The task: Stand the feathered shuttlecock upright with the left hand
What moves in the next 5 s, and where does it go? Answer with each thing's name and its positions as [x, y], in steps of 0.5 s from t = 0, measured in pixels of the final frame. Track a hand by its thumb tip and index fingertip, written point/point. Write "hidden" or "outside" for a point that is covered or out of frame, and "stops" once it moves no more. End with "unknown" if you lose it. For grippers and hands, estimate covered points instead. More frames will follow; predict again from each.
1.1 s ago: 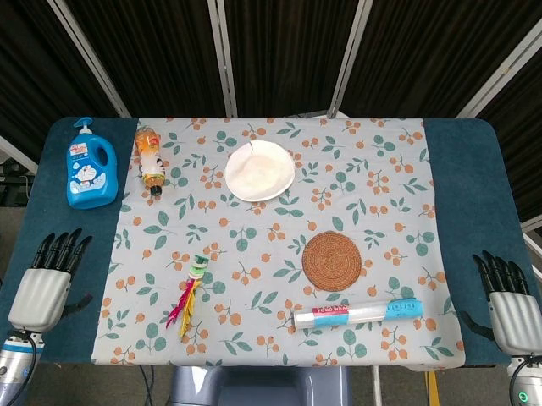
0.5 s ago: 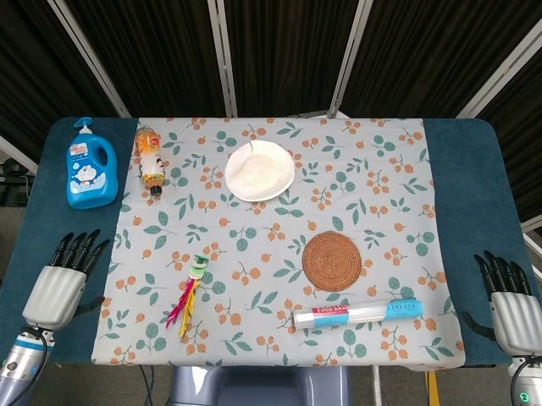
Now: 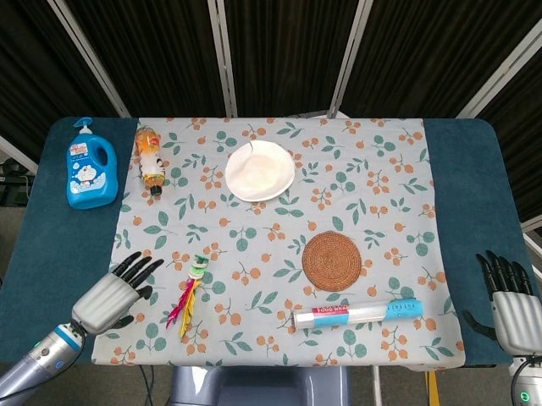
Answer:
feathered shuttlecock: [188, 293] [188, 293] [188, 293] [188, 294] [191, 294] [191, 290] [195, 276] [192, 272] [188, 273] [186, 275] [183, 276]
left robot hand: [151, 289]/[163, 261] [169, 304]/[185, 279] [181, 307]/[198, 282] [185, 309]/[202, 284] [188, 310]/[205, 286] [187, 301]/[204, 276] [193, 279]/[210, 250] [194, 261]/[210, 230] [192, 257]/[207, 226] [174, 266]/[191, 228] [146, 279]/[165, 228]

